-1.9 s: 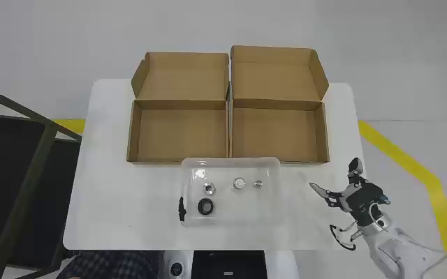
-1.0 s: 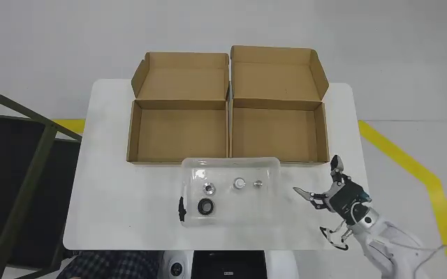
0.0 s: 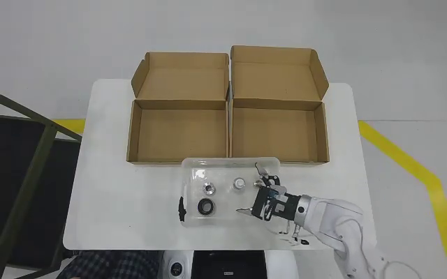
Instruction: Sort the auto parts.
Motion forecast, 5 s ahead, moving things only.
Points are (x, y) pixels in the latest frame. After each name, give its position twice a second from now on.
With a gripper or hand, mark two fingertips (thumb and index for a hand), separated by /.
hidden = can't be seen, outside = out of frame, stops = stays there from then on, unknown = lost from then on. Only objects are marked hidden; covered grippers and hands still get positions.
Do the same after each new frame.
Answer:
white plastic bottle: (239, 184) (239, 185) (238, 185) (237, 187) (240, 175) (256, 154) (280, 136) (286, 133) (265, 136) (260, 130) (254, 128)
robot's right gripper: (237, 213)/(253, 166) (230, 213)/(244, 167) (230, 197)/(238, 171) (230, 194)/(233, 181) (230, 183)/(234, 169) (250, 158)/(255, 144) (280, 132)/(287, 119) (279, 137)/(286, 123) (257, 138)/(265, 127) (252, 131)/(261, 121) (250, 127)/(258, 118)

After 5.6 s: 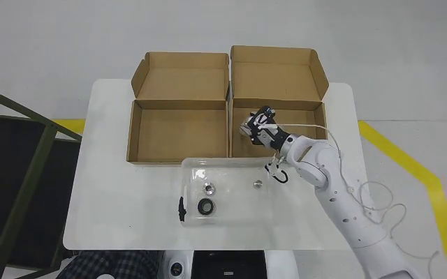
small silver-capped bottle: (258, 184) (258, 184) (258, 184) (258, 184) (258, 184) (258, 184) (258, 184) (257, 184) (251, 184) (245, 184) (241, 181)
robot's right gripper: (241, 126)/(248, 118) (240, 127)/(247, 118) (236, 138)/(263, 106) (240, 176)/(259, 130) (244, 209)/(253, 159) (249, 214)/(255, 167) (250, 210)/(256, 165) (253, 202)/(258, 168) (253, 189)/(254, 181) (246, 189)/(247, 182) (231, 189)/(233, 180)

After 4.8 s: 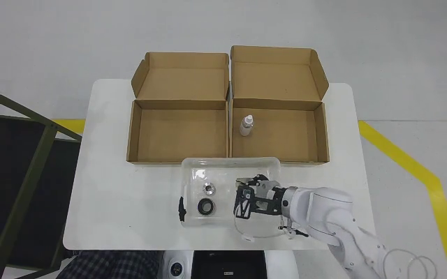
small silver-capped bottle: (241, 184) (242, 175) (248, 171) (253, 165) (256, 160) (264, 149) (270, 141) hidden hidden hidden hidden
robot's right gripper: (237, 189)/(238, 182) (234, 181)/(236, 172) (241, 175)/(244, 165) (245, 168)/(249, 158) (247, 164)/(251, 155) (259, 148)/(263, 141) (260, 138)/(264, 132) (260, 134)/(263, 129) (261, 134)/(264, 129) (255, 139)/(266, 120) (257, 148)/(278, 111)

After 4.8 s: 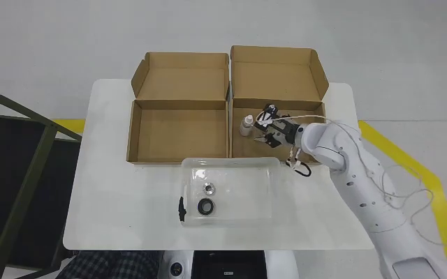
silver metal bushing: (209, 188) (209, 188) (209, 188) (209, 188) (209, 188) hidden hidden (206, 183) (210, 177) (220, 164) (229, 151)
robot's right gripper: (255, 142)/(272, 112) (251, 165)/(271, 121) (233, 200)/(243, 155) (223, 203)/(226, 173) (216, 200)/(218, 175) (207, 199)/(209, 176) (206, 196)/(206, 182) (204, 192)/(204, 179) (204, 187)/(206, 172) (215, 171)/(219, 155) (226, 154)/(232, 137)

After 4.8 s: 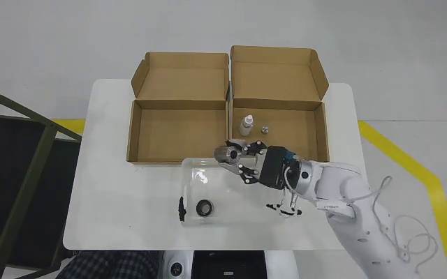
silver metal bushing: (227, 154) (231, 146) (235, 138) (240, 130) (211, 143) (208, 143) hidden hidden hidden hidden hidden
human hand: outside outside outside outside outside outside (78, 264)/(50, 275) (82, 259)/(52, 270) (85, 254)/(53, 266) (83, 256)/(51, 269) outside
robot's right gripper: (220, 162)/(225, 145) (236, 142)/(243, 125) (248, 129)/(257, 112) (230, 137)/(237, 120) (203, 150)/(208, 135) (200, 148)/(206, 136) (205, 141)/(209, 130) (205, 143)/(210, 133) (205, 143)/(209, 132) (204, 146)/(210, 130) (196, 145)/(202, 126)

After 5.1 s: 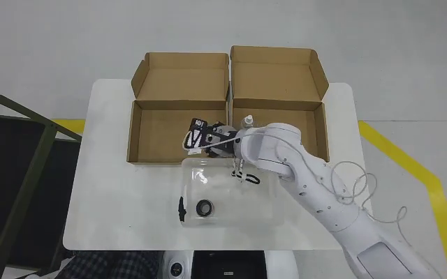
black bearing ring: (204, 208) (204, 208) (204, 208) (204, 208) (204, 208) (203, 207) (200, 204) (208, 194) (218, 183) (232, 167) (244, 160)
robot's right gripper: (195, 147)/(201, 127) (200, 187)/(203, 163) (211, 209)/(211, 185) (213, 218)/(211, 193) (207, 223)/(204, 196) (201, 219)/(198, 198) (200, 215)/(197, 195) (205, 211)/(203, 189) (214, 196)/(215, 172) (227, 180)/(230, 155) (237, 174)/(242, 148)

